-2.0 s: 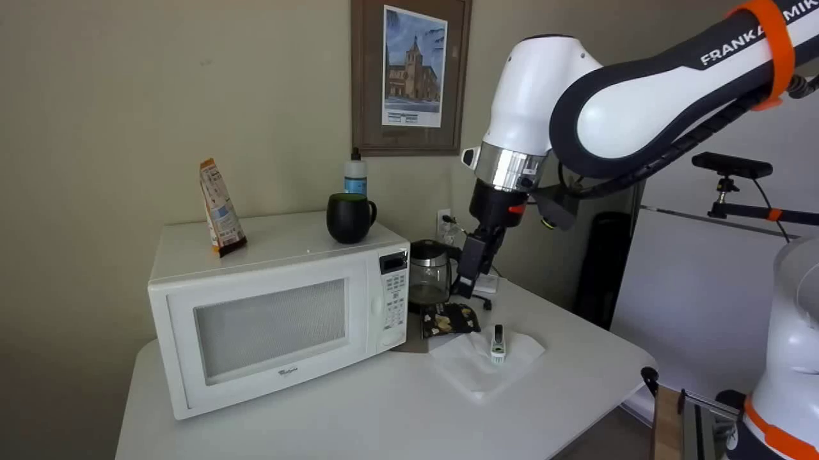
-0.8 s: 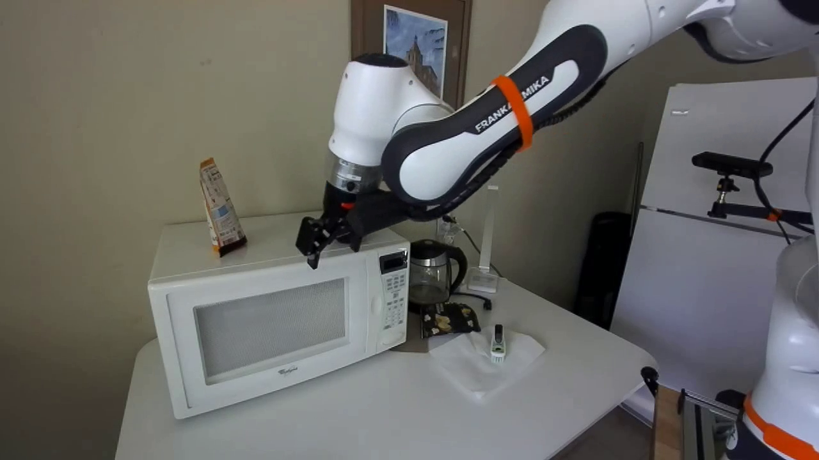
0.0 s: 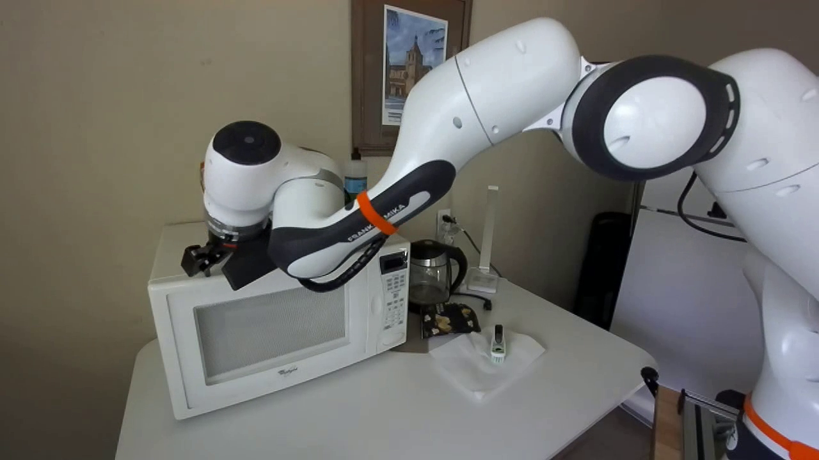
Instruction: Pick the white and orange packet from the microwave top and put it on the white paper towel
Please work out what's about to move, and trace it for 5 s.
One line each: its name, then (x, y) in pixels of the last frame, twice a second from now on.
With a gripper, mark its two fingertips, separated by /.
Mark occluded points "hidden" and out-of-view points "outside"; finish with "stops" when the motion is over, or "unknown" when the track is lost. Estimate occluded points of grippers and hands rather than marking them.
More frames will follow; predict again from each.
white and orange packet: (221, 211) hidden hidden hidden hidden hidden (211, 207) (193, 202) (181, 201) (257, 199) (367, 189)
gripper: (250, 249)/(206, 271) (231, 237)/(186, 259) (231, 236)/(186, 257) (231, 236)/(186, 257) (238, 228)/(193, 246) (226, 230)/(198, 237) (212, 234)/(210, 234) (193, 227)/(192, 227) (179, 230)/(178, 230) (232, 229)/(231, 229) (353, 225)/(352, 224)

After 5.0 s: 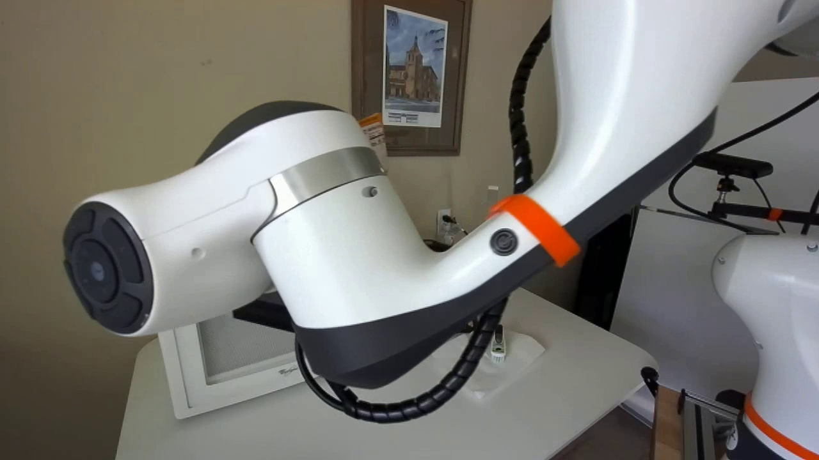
white and orange packet: (367, 189) (503, 188) (490, 185) (494, 220) (491, 284) (476, 317) (471, 325) (471, 342) stops
gripper: (353, 225)/(352, 224) (454, 224)/(454, 223) (449, 226)/(448, 226) (460, 251)/(460, 251) (466, 309)/(466, 309) (455, 343)/(454, 343) (452, 349)/(452, 349) (462, 359)/(462, 359) (461, 363)/(456, 361) (447, 380)/(423, 369) (436, 389)/(398, 372)

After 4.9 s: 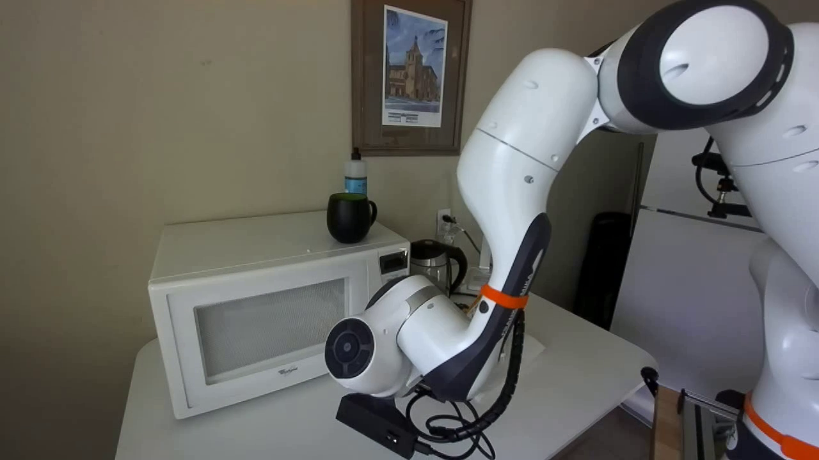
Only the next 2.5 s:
gripper: (434, 390)/(397, 374) (465, 359)/(424, 342) (497, 327)/(448, 323) (519, 282)/(468, 288) (516, 266)/(473, 270) (512, 264)/(470, 269)

